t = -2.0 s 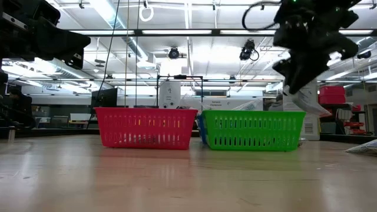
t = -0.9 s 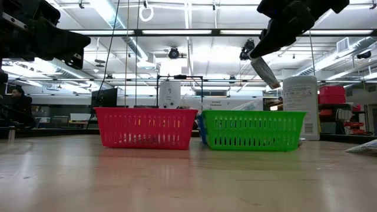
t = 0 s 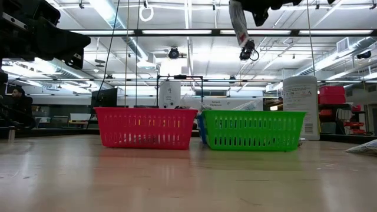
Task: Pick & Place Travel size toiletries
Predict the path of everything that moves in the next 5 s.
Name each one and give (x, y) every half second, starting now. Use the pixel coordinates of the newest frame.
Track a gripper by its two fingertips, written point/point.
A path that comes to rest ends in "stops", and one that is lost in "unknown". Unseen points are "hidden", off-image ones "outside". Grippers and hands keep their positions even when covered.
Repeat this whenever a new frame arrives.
clear toiletry packet with red end: (238, 22) (227, 9) (201, 1) (187, 26) (173, 52) (165, 81) (162, 88) (160, 100) (158, 115) (156, 130) (156, 133)
robot's right gripper: outside/(230, 2) outside outside outside (160, 12)/(160, 16) (150, 57)/(150, 60) (147, 65)/(148, 67) (153, 73)/(153, 77) (154, 69)/(154, 75) (174, 26)/(171, 36) (199, 5)/(192, 14)

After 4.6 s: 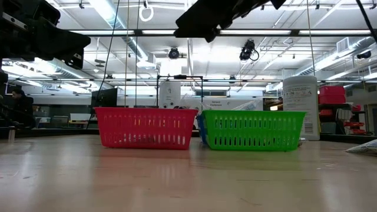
robot's right gripper: (178, 23)/(175, 33) (210, 0)/(201, 9) outside (307, 37)/(267, 28) (346, 49)/(303, 39) outside/(344, 51) outside outside outside outside outside

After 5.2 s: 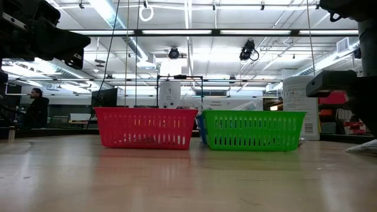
clear toiletry packet with red end: (370, 147) (370, 138) (367, 125) (353, 97) (340, 70) (323, 48) (296, 49) (258, 44) (231, 40) (217, 40) (202, 41)
robot's right gripper: outside outside outside outside (373, 48)/(351, 49) (321, 28)/(304, 32) (289, 27)/(277, 32) (235, 20)/(231, 24) (219, 28)/(218, 31) (201, 18)/(201, 22) (184, 15)/(184, 18)

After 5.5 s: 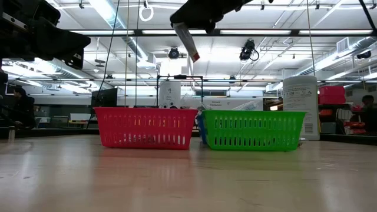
clear toiletry packet with red end: (186, 42) (173, 62) (171, 78) (166, 101) (160, 122) stops
robot's right gripper: (172, 19)/(173, 23) (156, 38)/(157, 42) (150, 63)/(152, 66) (149, 64)/(151, 68) (153, 68)/(155, 75) (171, 57)/(171, 63) (187, 49)/(186, 52) (200, 49)/(199, 51) (224, 30)/(224, 30) (244, 29)/(243, 29) (283, 45)/(283, 45)

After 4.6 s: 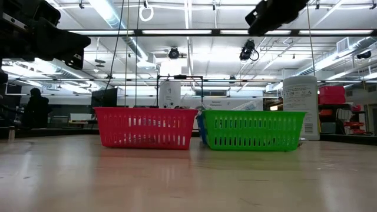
robot's right gripper: (250, 31)/(250, 31) (287, 45)/(286, 45) (337, 56)/(337, 56) outside outside outside outside outside outside outside outside

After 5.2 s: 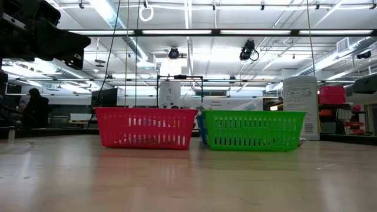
dark razor: hidden hidden hidden hidden hidden hidden hidden (350, 27) (307, 32) (286, 46) (266, 59)
robot's right gripper: outside outside outside outside outside outside outside (353, 21)/(346, 22) (303, 32)/(299, 33) (280, 32)/(276, 34) (268, 50)/(264, 51)

